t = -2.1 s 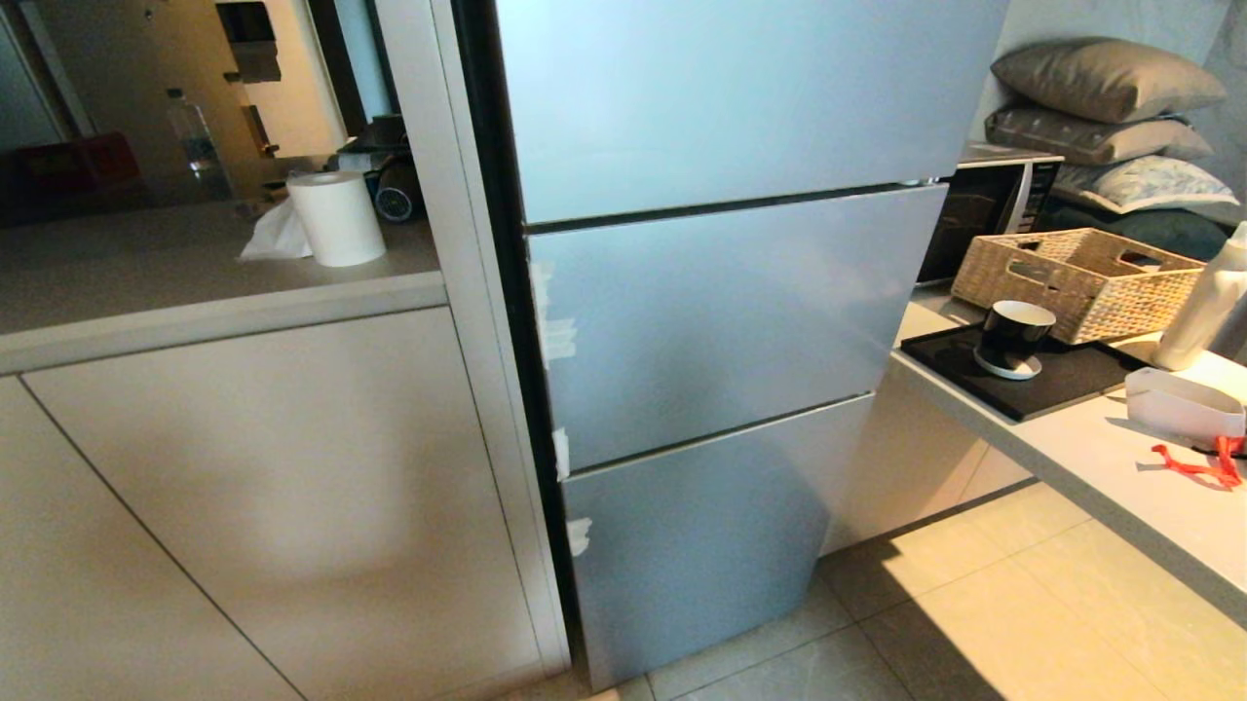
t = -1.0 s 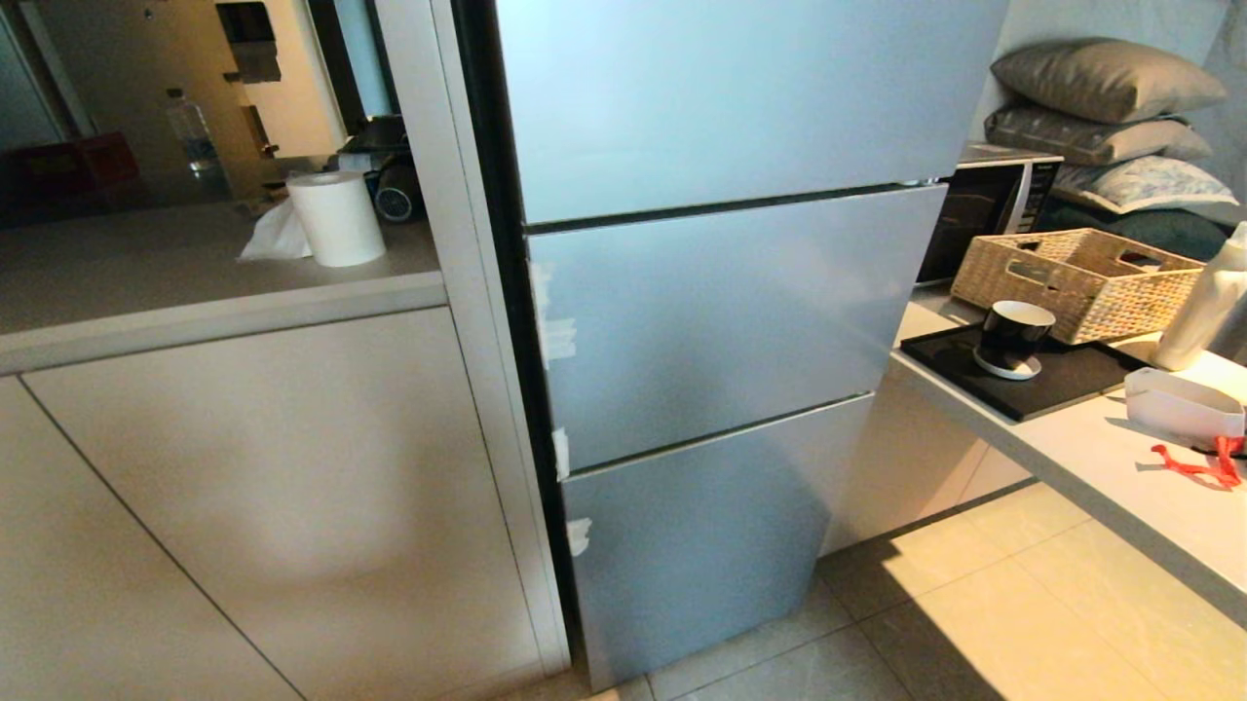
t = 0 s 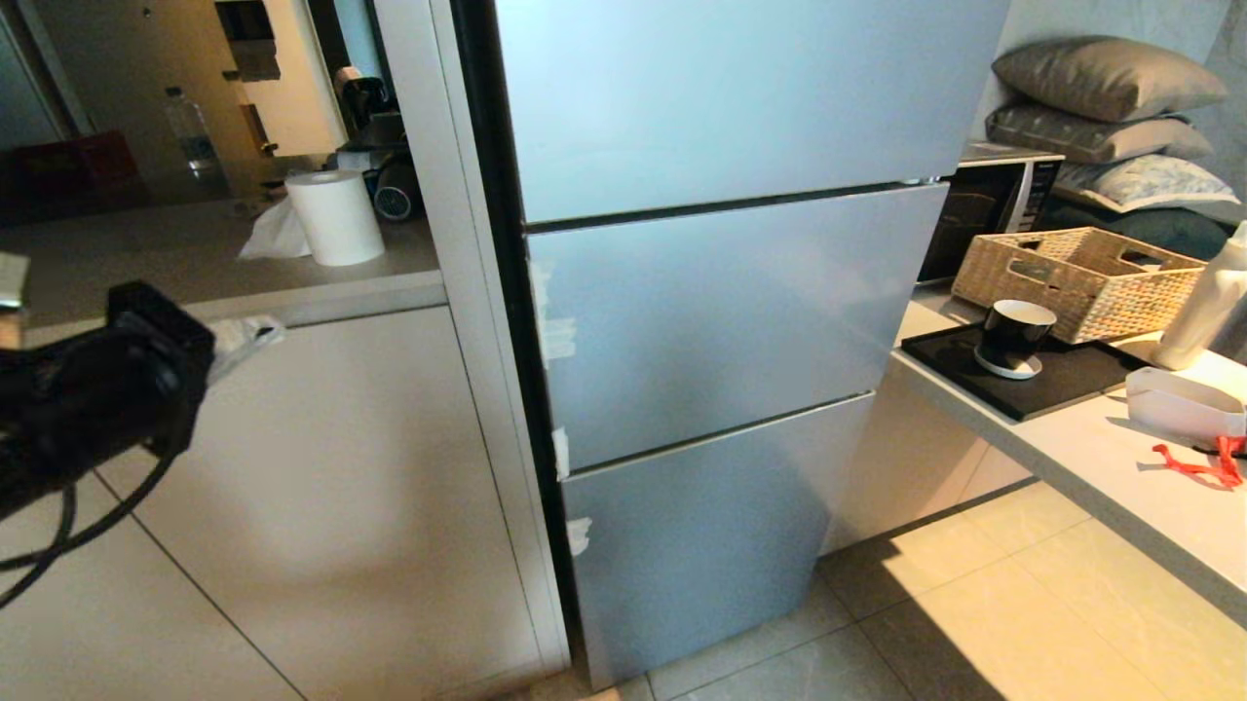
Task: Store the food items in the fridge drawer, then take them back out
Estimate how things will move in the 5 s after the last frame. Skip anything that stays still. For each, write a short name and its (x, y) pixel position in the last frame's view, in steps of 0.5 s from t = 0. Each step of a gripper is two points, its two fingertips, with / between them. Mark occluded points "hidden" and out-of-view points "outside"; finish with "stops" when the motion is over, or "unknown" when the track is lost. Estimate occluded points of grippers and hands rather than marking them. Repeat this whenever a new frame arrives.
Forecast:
silver middle fridge door: (725, 327) (725, 327) (725, 327) (725, 327) (725, 327) (725, 327) (725, 327) (727, 329) (736, 337) (755, 354) (844, 389)
left gripper: (275, 321)/(281, 333) (395, 297)/(401, 307) (460, 278)/(466, 286) (491, 269)/(497, 277) (518, 273)/(522, 280) (526, 278)/(530, 286) (529, 279)/(533, 286) (533, 283)/(537, 291) (542, 297)/(546, 307) (560, 323)/(564, 333) (570, 347)/(575, 358)

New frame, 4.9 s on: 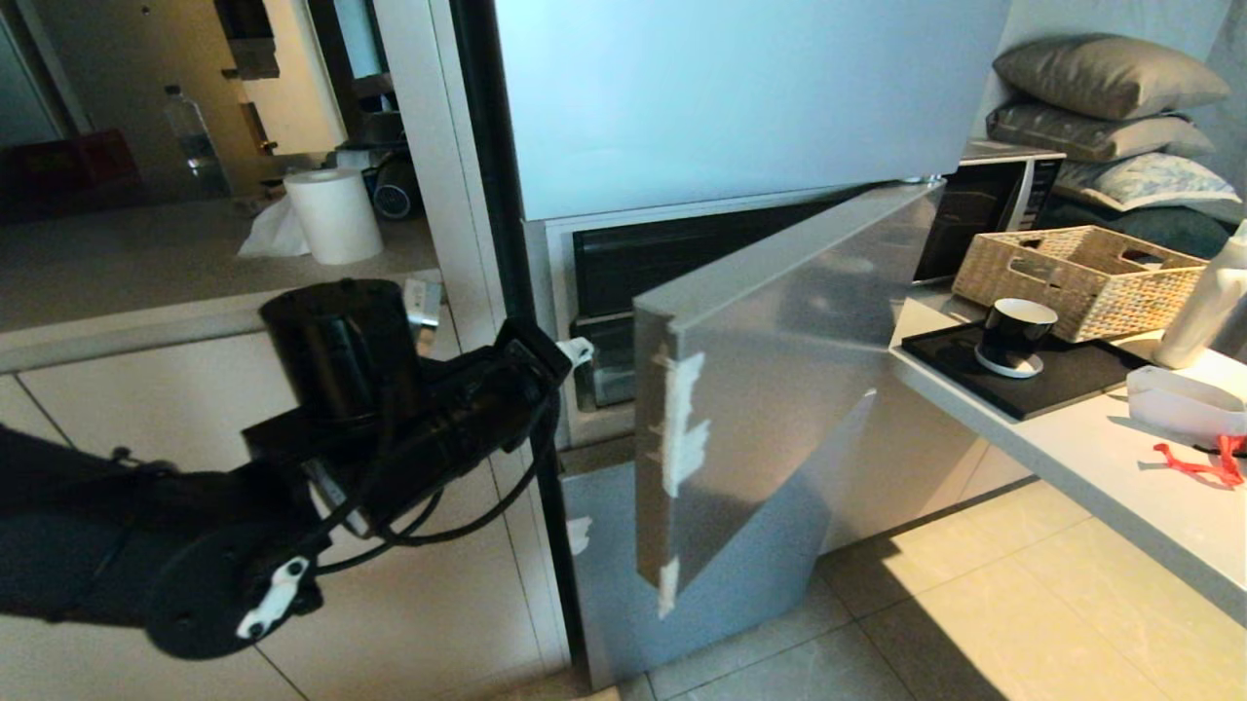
silver middle fridge door: (785, 372) (1004, 436) (1057, 403) (1076, 387) (1068, 403) (1062, 414) (1061, 418) (1060, 421) (1060, 421) (1062, 417) (1068, 406)
left gripper: (586, 343)/(590, 354) (524, 357)/(532, 369) (281, 362)/(290, 380) outside outside outside outside outside outside outside outside
right gripper: outside outside outside outside outside outside outside outside outside (1193, 464)/(1200, 455) (1212, 483)/(1217, 475)

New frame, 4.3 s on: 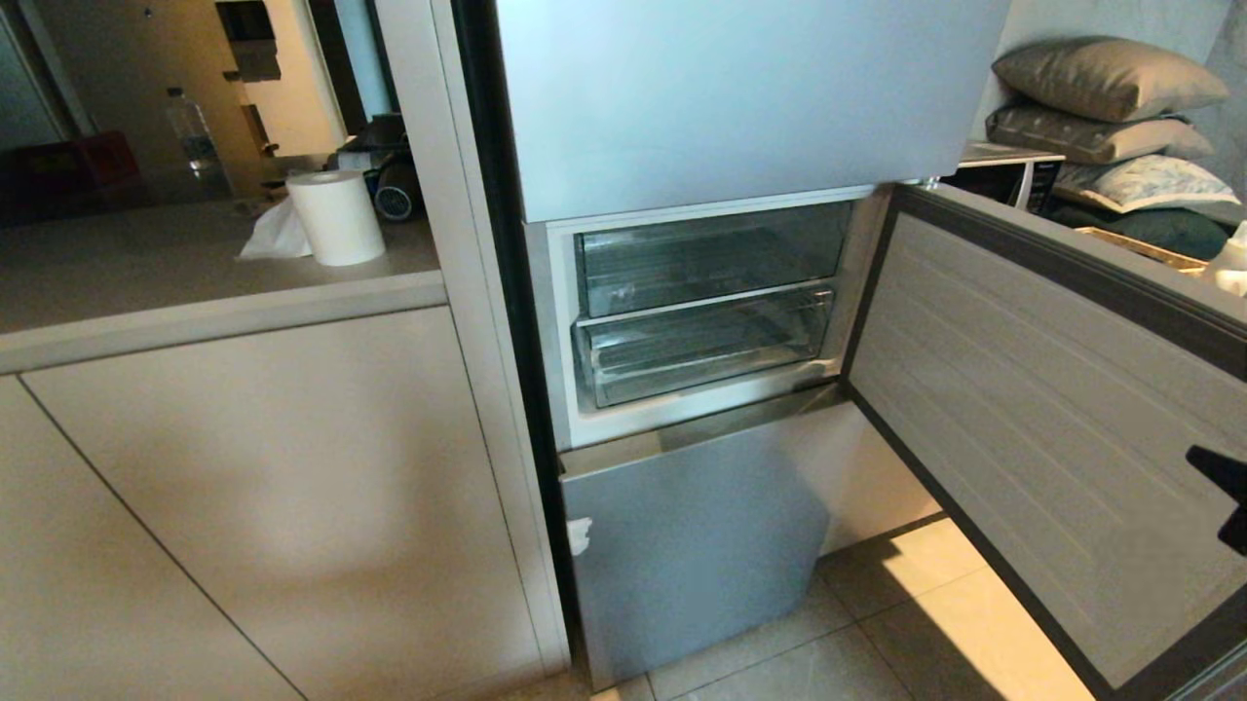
silver middle fridge door: (1060, 421) (1066, 409) (1072, 398) (1078, 388) (1078, 388) (1078, 388) (1078, 388) (1085, 389) (1183, 417) (1221, 440) (1218, 440)
clear plastic fridge drawer: (703, 345) (703, 345) (703, 345) (703, 345) (703, 345) (703, 345) (703, 345) (712, 345) (840, 356) (946, 374) (943, 374)
right gripper: (1187, 458)/(1194, 448) (1206, 477)/(1212, 468) (1225, 496)/(1229, 489) (1243, 514)/(1245, 508) outside outside outside outside outside outside outside

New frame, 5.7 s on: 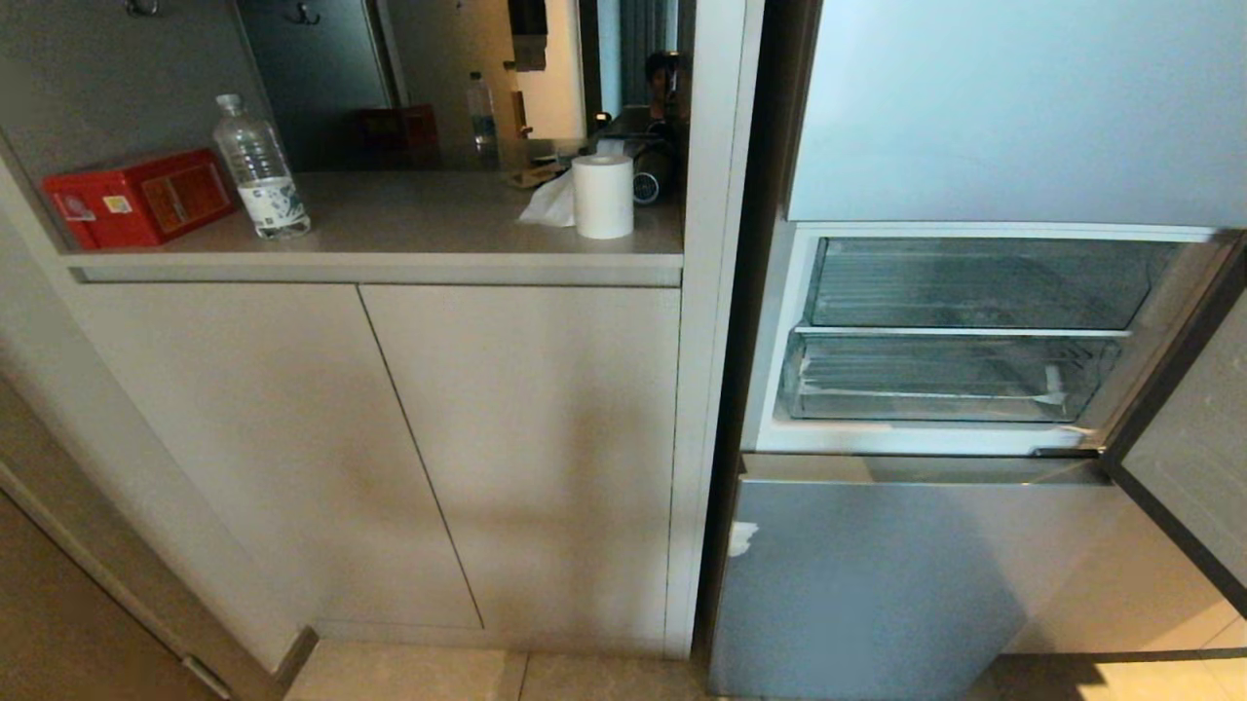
clear plastic fridge drawer: (943, 374) (943, 374) (943, 374) (943, 374) (943, 374) (943, 374) (943, 374) (946, 377) (954, 388) (964, 399) (968, 403)
right gripper: outside (941, 469)/(945, 460) (881, 433)/(885, 424) (817, 394)/(821, 386) (787, 373)/(791, 366) (786, 368)/(791, 362) (788, 367)/(794, 361) (794, 377)/(799, 371) (801, 406)/(807, 398) (801, 431)/(807, 423) (846, 415)/(852, 407)

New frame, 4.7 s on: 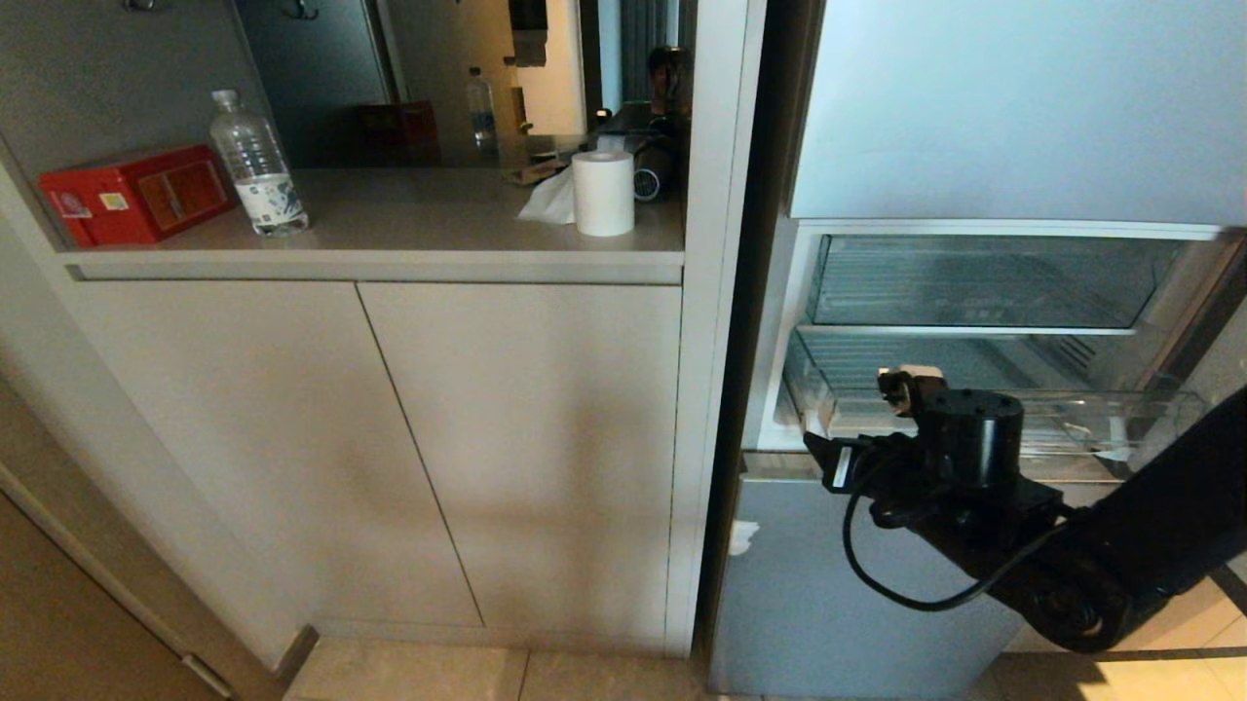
clear plastic fridge drawer: (968, 403) (968, 403) (968, 403) (973, 408) (986, 421) (992, 428) (994, 430) (996, 433) (1000, 438) (1004, 444) (1008, 450)
right gripper: (801, 438)/(807, 430) (886, 394)/(892, 387) (942, 363)/(947, 356) (934, 374)/(940, 366) (961, 392)/(967, 385) (977, 396)/(983, 388) (992, 406)/(998, 398) (1005, 413)/(1011, 405) outside outside outside

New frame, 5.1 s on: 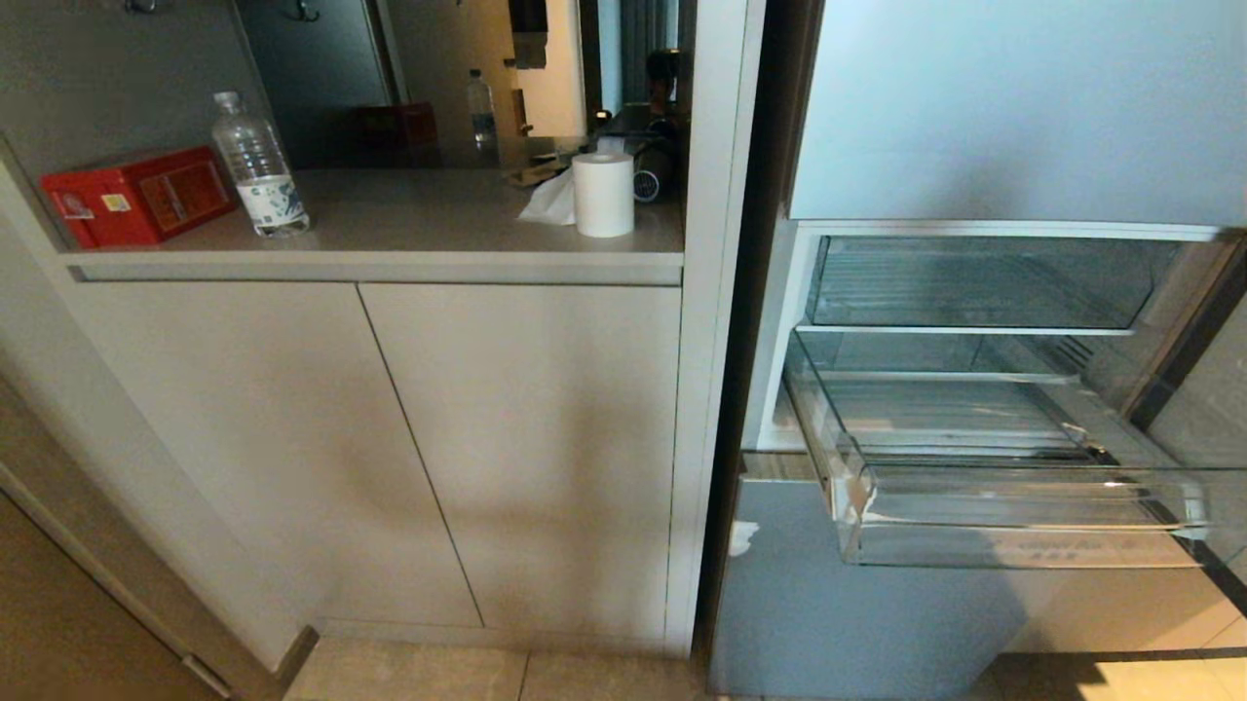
silver middle fridge door: (1218, 440) (1220, 440) (1222, 440) (1204, 429) (1100, 393) (986, 366) stops
clear plastic fridge drawer: (1009, 452) (1012, 452) (1014, 453) (952, 439) (778, 412) (659, 403) stops

